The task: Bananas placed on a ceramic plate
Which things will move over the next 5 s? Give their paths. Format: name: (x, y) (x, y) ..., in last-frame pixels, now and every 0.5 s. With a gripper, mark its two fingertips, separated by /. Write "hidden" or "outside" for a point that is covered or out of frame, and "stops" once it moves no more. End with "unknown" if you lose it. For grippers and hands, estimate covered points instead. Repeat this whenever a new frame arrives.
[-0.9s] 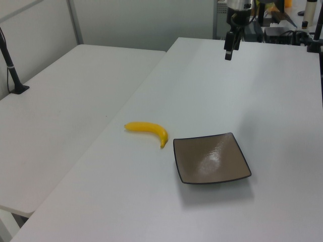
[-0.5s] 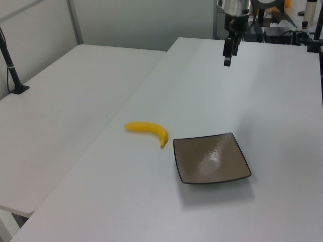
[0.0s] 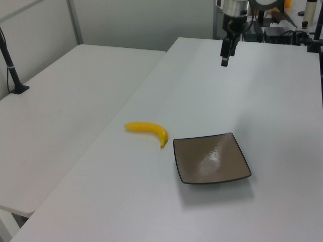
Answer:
yellow banana: (150, 129) (150, 129) (150, 129) (150, 129) (150, 129) (149, 129) (145, 126) (152, 111) (177, 108) (198, 120) (205, 145)
gripper: (231, 57)/(224, 66) (215, 70)/(206, 79) (190, 91)/(177, 99) (169, 99)/(153, 106) (157, 120)/(141, 128) (151, 129)/(143, 135) (148, 128)/(143, 131) (154, 109)/(150, 112) (180, 103)/(176, 107) (203, 117)/(200, 121) (214, 122)/(205, 135)

